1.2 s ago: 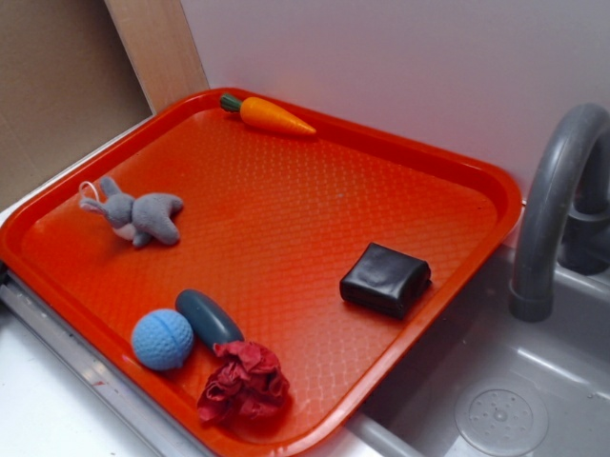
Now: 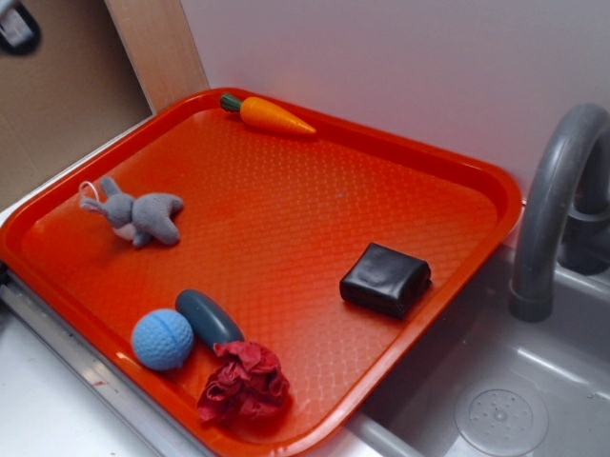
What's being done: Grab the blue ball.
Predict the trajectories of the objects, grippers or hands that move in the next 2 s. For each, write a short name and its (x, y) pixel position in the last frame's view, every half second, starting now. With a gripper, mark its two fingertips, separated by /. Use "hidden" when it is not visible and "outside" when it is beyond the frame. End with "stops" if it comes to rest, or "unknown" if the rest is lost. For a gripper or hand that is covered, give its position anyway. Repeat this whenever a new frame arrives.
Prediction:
robot's right gripper: (5, 50)/(22, 49) (107, 178)/(117, 178) (139, 268)/(152, 281) (142, 345)/(153, 372) (150, 357)/(160, 380)

